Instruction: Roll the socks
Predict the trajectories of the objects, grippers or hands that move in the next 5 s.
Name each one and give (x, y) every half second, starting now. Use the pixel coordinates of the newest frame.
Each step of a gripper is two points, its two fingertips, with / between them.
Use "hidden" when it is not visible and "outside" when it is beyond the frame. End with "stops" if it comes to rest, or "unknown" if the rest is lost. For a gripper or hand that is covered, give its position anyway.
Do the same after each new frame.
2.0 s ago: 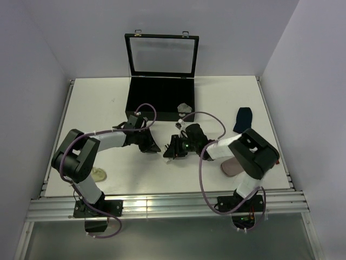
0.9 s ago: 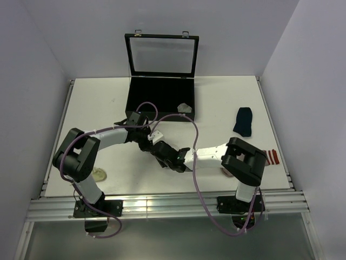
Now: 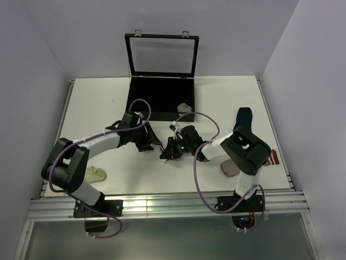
robot's left gripper: (153, 149)/(161, 144) (156, 152)/(162, 148) (160, 152)/(160, 152) (159, 151)/(159, 151) (159, 151)/(159, 151) (155, 148)/(159, 146) (146, 150)/(154, 145) (150, 154)/(155, 150) (154, 154)/(155, 153) (154, 151)/(155, 151) (155, 151)/(155, 151)
robot's right gripper: (161, 157)/(161, 157) (164, 158)/(164, 158) (165, 158)/(165, 158) (160, 151)/(164, 149) (161, 160)/(165, 156) (162, 156)/(162, 156) (159, 162)/(159, 162) (160, 161)/(160, 161) (161, 160)/(161, 160) (158, 157)/(163, 154) (156, 160)/(162, 155)

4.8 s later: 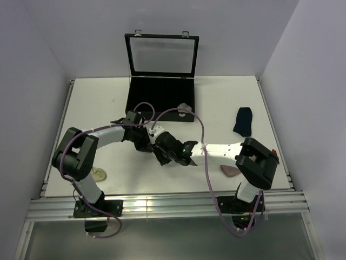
robot's left gripper: (154, 151)/(155, 151) (155, 151)/(155, 151) (146, 148)/(156, 143) (148, 151)/(155, 146) (154, 152)/(157, 149) (156, 149)/(157, 149) (156, 149)/(157, 149) (155, 150)/(157, 149) (149, 151)/(158, 146) (153, 152)/(158, 148) (156, 152)/(158, 151)
robot's right gripper: (158, 158)/(163, 154) (159, 160)/(161, 157) (161, 156)/(161, 156) (161, 156)/(161, 156) (162, 156)/(162, 156) (162, 151)/(166, 150) (158, 155)/(163, 151) (162, 158)/(163, 157) stops

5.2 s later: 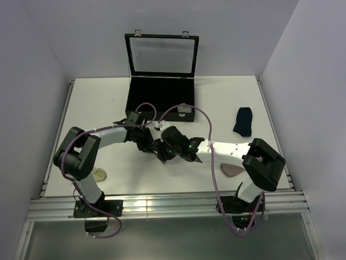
white sock with black stripes: (159, 155) hidden hidden hidden hidden (174, 107) (170, 103) (166, 107) stops
robot's left gripper: (156, 152)/(158, 151) (157, 152)/(158, 151) (157, 151)/(158, 151) (151, 150)/(159, 146) (127, 132)/(138, 123) (104, 123)/(118, 116) (95, 136)/(111, 129) stops
robot's right gripper: (158, 156)/(164, 152) (157, 160)/(162, 154) (160, 159)/(164, 155) (161, 158)/(164, 156) (172, 154)/(175, 152) (178, 102)/(181, 101) (172, 105)/(174, 104) (168, 110)/(170, 108) stops

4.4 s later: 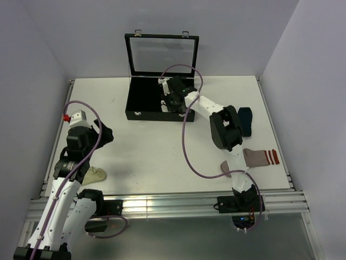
robot's right gripper: (169, 111)/(171, 110) (169, 111)/(171, 110) (170, 111)/(171, 109) (172, 111)/(174, 109) (173, 111)/(174, 110) (168, 111)/(170, 110) (168, 111)/(170, 110) (170, 111)/(172, 110) (166, 115)/(172, 110) (164, 114)/(170, 110) (162, 111)/(166, 108)

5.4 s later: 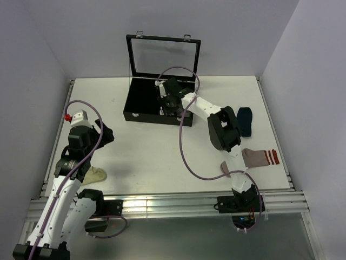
dark navy sock: (243, 122) (243, 122) (243, 122) (243, 122) (237, 123) (205, 137) (159, 149) (146, 145) stops
robot's left gripper: (95, 137)/(111, 130) (95, 138)/(111, 131) (94, 137)/(110, 130) (94, 137)/(110, 130) (94, 135)/(110, 129) (95, 136)/(111, 129) (96, 136)/(112, 130) (106, 135)/(120, 131) (143, 147)/(154, 150) (156, 155)/(161, 157) (155, 150)/(162, 154)
robot's right gripper: (165, 115)/(166, 114) (163, 114)/(167, 112) (178, 83)/(191, 80) (231, 110)/(244, 119) (228, 123)/(239, 131) (195, 145)/(207, 149) (157, 161)/(168, 157) (149, 148)/(160, 141) (193, 141)/(205, 140) (196, 145)/(208, 145) (195, 146)/(206, 145)

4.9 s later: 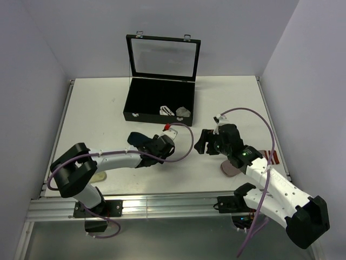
dark navy sock: (145, 145) (147, 145) (159, 152) (160, 153) (162, 153) (163, 153) stops
robot's left gripper: (155, 150)/(162, 154) (156, 150)/(163, 154) (167, 158)/(174, 161) (168, 162)/(172, 164) (174, 162)/(174, 162) (174, 159)/(174, 159) (177, 157)/(177, 157) (177, 158)/(177, 158) (177, 158)/(178, 158) stops
robot's right gripper: (195, 146)/(206, 145) (195, 146)/(206, 145) (196, 145)/(208, 145) (197, 147)/(208, 146) (195, 148)/(206, 148) (188, 152)/(198, 154) (178, 149)/(187, 155) (175, 148)/(183, 153) (177, 150)/(177, 151) stops

